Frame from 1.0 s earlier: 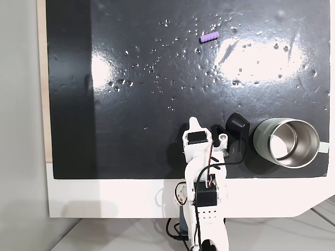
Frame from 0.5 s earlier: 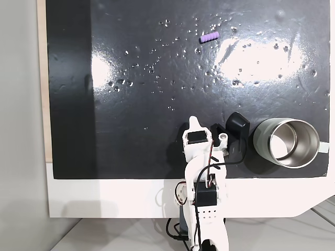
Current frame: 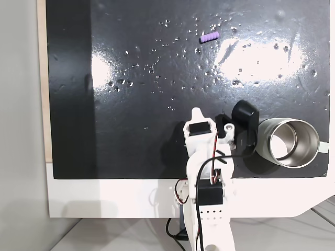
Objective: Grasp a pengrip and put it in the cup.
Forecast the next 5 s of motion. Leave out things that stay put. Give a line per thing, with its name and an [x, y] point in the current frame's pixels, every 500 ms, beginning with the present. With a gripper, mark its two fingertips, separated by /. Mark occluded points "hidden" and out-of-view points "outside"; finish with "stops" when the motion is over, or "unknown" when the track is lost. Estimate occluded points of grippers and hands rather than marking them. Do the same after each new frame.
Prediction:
gripper: [199, 109]/[199, 109] [211, 66]/[211, 62] [204, 61]/[205, 42] [217, 49]/[220, 29] [214, 43]/[215, 22] [209, 44]/[209, 27] [210, 42]/[210, 42] [216, 56]/[216, 56] [254, 98]/[254, 97] [288, 150]/[288, 149] [309, 156]/[310, 155]

